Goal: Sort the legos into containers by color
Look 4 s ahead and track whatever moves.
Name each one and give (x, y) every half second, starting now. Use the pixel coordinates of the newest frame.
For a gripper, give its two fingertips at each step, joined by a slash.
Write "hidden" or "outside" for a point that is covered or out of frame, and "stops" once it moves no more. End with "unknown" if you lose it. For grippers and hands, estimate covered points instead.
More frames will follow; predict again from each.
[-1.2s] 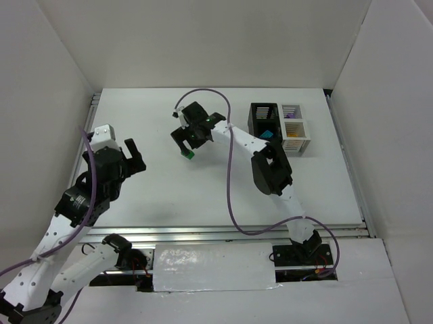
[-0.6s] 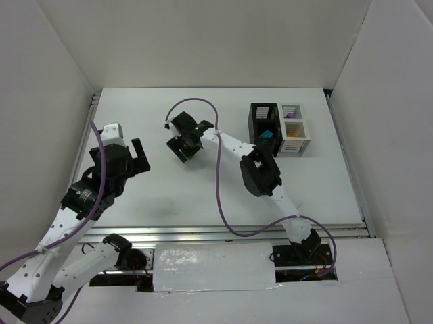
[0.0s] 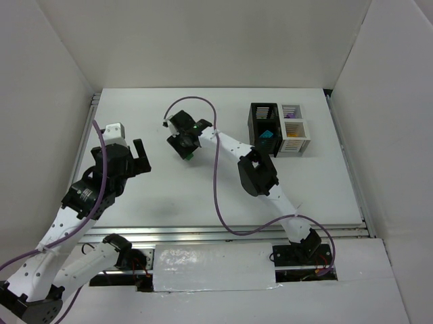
green lego brick: (188, 155) hidden hidden hidden (267, 115) hidden hidden (267, 115) (267, 115)
robot's left gripper: (119, 160)/(145, 155) (119, 160)/(145, 156) (119, 160)/(145, 155) (119, 160)/(146, 155) (122, 159)/(148, 155) (122, 159)/(148, 155) (117, 158)/(143, 152) (96, 141)/(123, 130) (73, 168)/(101, 155)
robot's right gripper: (182, 158)/(189, 151) (185, 161)/(190, 156) (189, 161)/(195, 156) (249, 92)/(258, 91) (262, 104)/(270, 104) (260, 108)/(271, 108) (255, 106)/(276, 107) (287, 123)/(313, 129) (320, 160)/(345, 166)

